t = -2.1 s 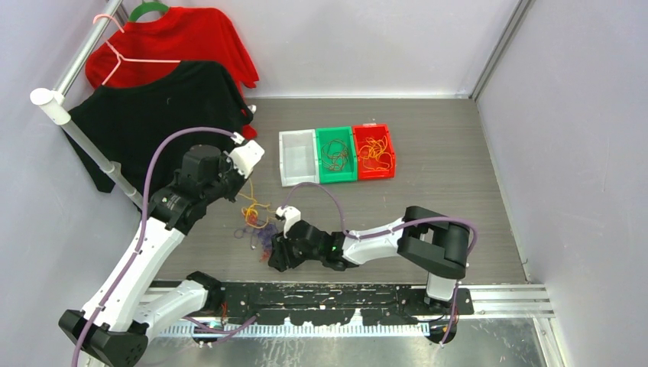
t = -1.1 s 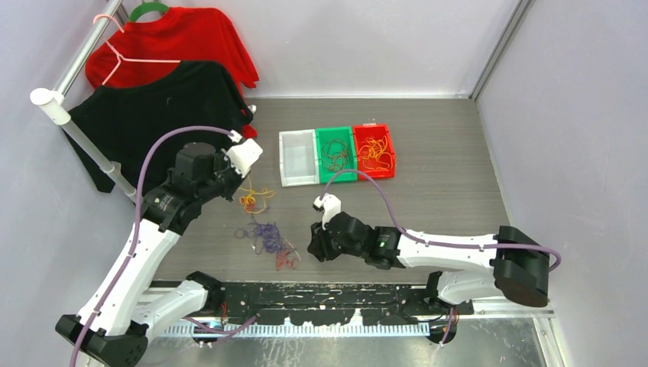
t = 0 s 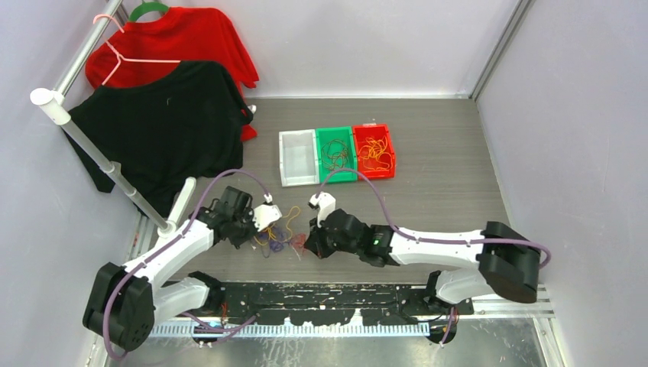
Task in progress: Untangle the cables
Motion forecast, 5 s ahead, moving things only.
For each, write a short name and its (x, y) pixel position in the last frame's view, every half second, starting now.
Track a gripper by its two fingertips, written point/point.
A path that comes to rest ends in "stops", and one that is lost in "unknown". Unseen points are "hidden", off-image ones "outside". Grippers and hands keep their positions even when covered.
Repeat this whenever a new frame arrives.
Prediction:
yellow cable: (277, 229) (280, 220) (281, 211) (274, 208) (268, 205) (267, 207) (264, 209) (258, 211) stops
long purple cable: (271, 241) (272, 234) (273, 228) (278, 225) (281, 224) (274, 230) stops
short purple cable: (278, 243) (295, 229) (318, 213) (372, 184) (409, 164) (357, 188) (322, 180) (298, 167) (302, 157) (302, 149) (299, 161)
red cable: (299, 242) (317, 215) (342, 187) (403, 155) (444, 132) (383, 155) (340, 148) (313, 133) (306, 121) (303, 117) (303, 115)
red cable: (270, 229) (275, 221) (278, 214) stops
robot's left gripper: (246, 236)/(247, 237) (245, 227)/(245, 228) (238, 220)/(239, 221) (229, 214)/(229, 215) (229, 214)/(229, 215) (229, 201)/(235, 225) (235, 195)/(245, 226) (274, 164)/(285, 190) (286, 146)/(294, 165) (297, 161)/(300, 175) (291, 152)/(300, 168)
robot's right gripper: (306, 244)/(306, 244) (335, 211)/(335, 211) (345, 175)/(345, 175) (385, 151)/(385, 151) (466, 129)/(467, 129) (395, 141)/(395, 141) (338, 142)/(338, 142) (320, 128)/(320, 128) (315, 119)/(316, 119) (313, 115)/(313, 115) (313, 111)/(313, 111)

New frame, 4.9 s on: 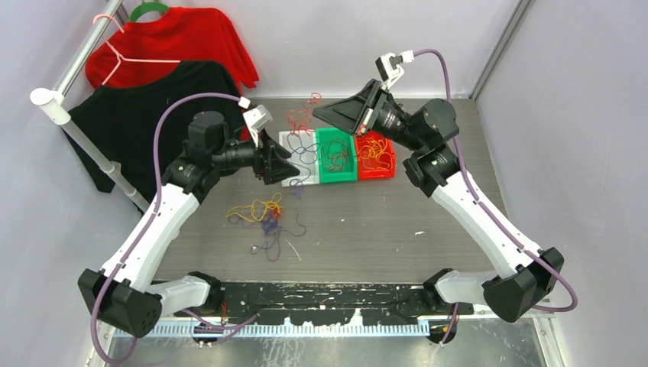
short purple cable: (301, 162) (294, 160) (289, 164) (283, 175) (277, 187) (280, 181) (291, 158) (293, 149) (298, 151) stops
red cable: (303, 115) (306, 114) (314, 114) (347, 87) (382, 58) (381, 79) (341, 151) (335, 159) stops
robot's left gripper: (292, 155)/(300, 170) (304, 158)/(305, 162) (290, 170)/(291, 171) (272, 182)/(273, 183) (263, 194)/(263, 195) (272, 147)/(273, 148) (282, 139)/(283, 140) (289, 130)/(290, 130) (297, 134)/(297, 134) (285, 134)/(285, 135) (287, 136)/(288, 137)
robot's right gripper: (313, 111)/(313, 111) (313, 108)/(313, 108) (321, 106)/(321, 106) (375, 72)/(375, 72) (440, 32)/(440, 32) (359, 81)/(359, 81) (337, 143)/(339, 143) (334, 131)/(349, 133) (344, 121)/(358, 123) (348, 133)/(358, 135) (350, 134)/(357, 135)

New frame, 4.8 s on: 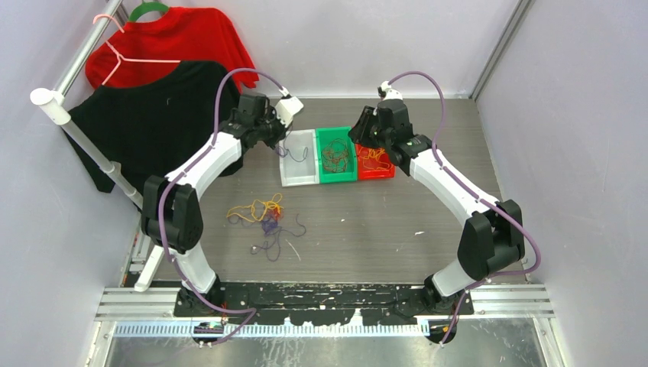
short purple cable: (291, 153) (301, 157) (298, 164) (297, 163) (296, 161) (296, 161) (296, 161) hidden (296, 161) stops
red cable: (276, 213) (276, 213) (276, 213) hidden hidden (276, 213) (277, 214) (278, 213) (278, 210) (278, 209) (286, 198)
robot's left gripper: (284, 135)/(285, 136) (297, 138)/(297, 139) (290, 138)/(304, 156) (275, 130)/(291, 151) (238, 183)/(249, 200) (228, 193)/(238, 205) (232, 190)/(241, 201) (244, 194)/(251, 203) (270, 195)/(275, 205) (276, 201)/(277, 202) (281, 188)/(281, 188)
robot's right gripper: (349, 134)/(357, 136) (355, 132)/(361, 133) (363, 132)/(367, 134) (339, 146)/(347, 147) (278, 232)/(293, 220) (270, 205)/(281, 195) (266, 212)/(269, 207) (267, 199)/(286, 186) (293, 219)/(309, 216) (301, 206)/(313, 204) (297, 204)/(312, 202)

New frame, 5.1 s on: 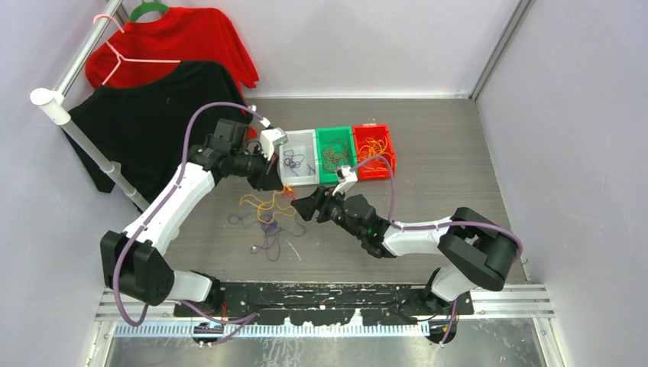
yellow cable: (267, 205) (269, 207) (270, 208) (268, 208) (261, 213) (255, 222) stops
red cable: (289, 194) (292, 194) (295, 195) (309, 200) (341, 189) (369, 175) (327, 188) (290, 198) (287, 195) stops
robot's left gripper: (283, 186)/(283, 187) (287, 189)/(287, 189) (281, 192)/(282, 193) (268, 193)/(269, 193) (255, 200)/(255, 201) (245, 209)/(248, 215) (260, 186)/(269, 207) (278, 186)/(282, 199) (280, 195)/(280, 196) (275, 201)/(275, 202) (275, 201)/(275, 202)
robot's right gripper: (292, 201)/(307, 199) (290, 200)/(298, 197) (299, 199)/(299, 199) (324, 207)/(324, 207) (369, 186)/(369, 186) (400, 167)/(400, 167) (347, 180)/(347, 179) (305, 190)/(305, 190) (301, 185)/(301, 185) (309, 175)/(312, 175) (290, 196)/(295, 194)

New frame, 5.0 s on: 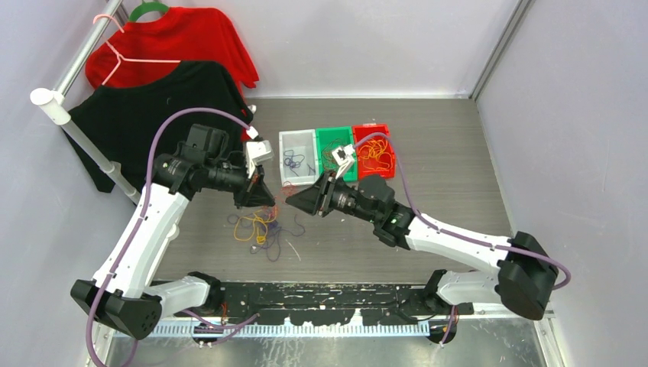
red cable: (283, 196) (283, 189) (284, 190) (274, 178) (262, 166) (264, 169) (266, 172) (269, 166) (271, 161) (267, 169) (272, 173)
robot's left gripper: (275, 201)/(275, 202) (274, 200)/(274, 203) (271, 182)/(279, 202) (276, 179)/(279, 184) (258, 162)/(259, 163) (264, 167)/(265, 168) (267, 167)/(267, 168) (268, 169)/(268, 169) (253, 166)/(274, 182) (271, 175)/(274, 178) (269, 175)/(270, 177)
robot's right gripper: (288, 198)/(293, 196) (291, 188)/(292, 188) (291, 187)/(291, 187) (286, 197)/(286, 197) (292, 198)/(294, 196) (274, 194)/(289, 181) (272, 173)/(288, 167) (269, 158)/(274, 157) (275, 154)/(276, 154) (264, 167)/(264, 167) (278, 173)/(278, 173)

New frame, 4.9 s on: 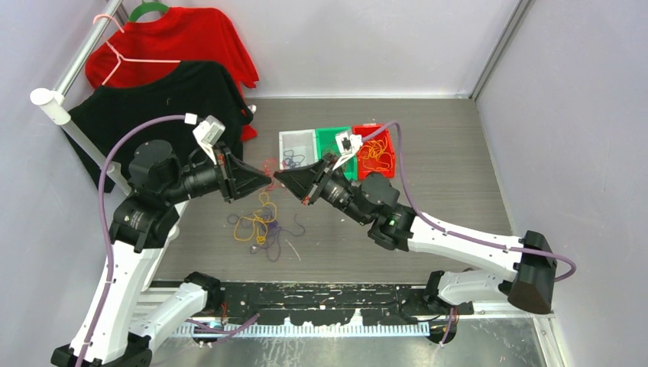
red cable: (271, 173) (277, 168) (286, 159) (296, 151) (306, 143) (335, 116) (342, 110) (337, 111) (335, 112) (341, 107) (346, 108)
robot's left gripper: (270, 175)/(271, 177) (249, 157)/(249, 157) (223, 145)/(224, 146) (222, 143)/(223, 144) (227, 143)/(237, 164) (241, 171)/(257, 206) (233, 174)/(253, 205) stops
robot's right gripper: (276, 173)/(276, 172) (307, 171)/(307, 171) (343, 162)/(343, 162) (358, 156)/(358, 156) (371, 141)/(371, 141) (372, 110)/(372, 110) (358, 99)/(359, 99) (353, 103)/(354, 103) (350, 108)/(351, 108) (356, 91)/(356, 91) (355, 108)/(355, 108)

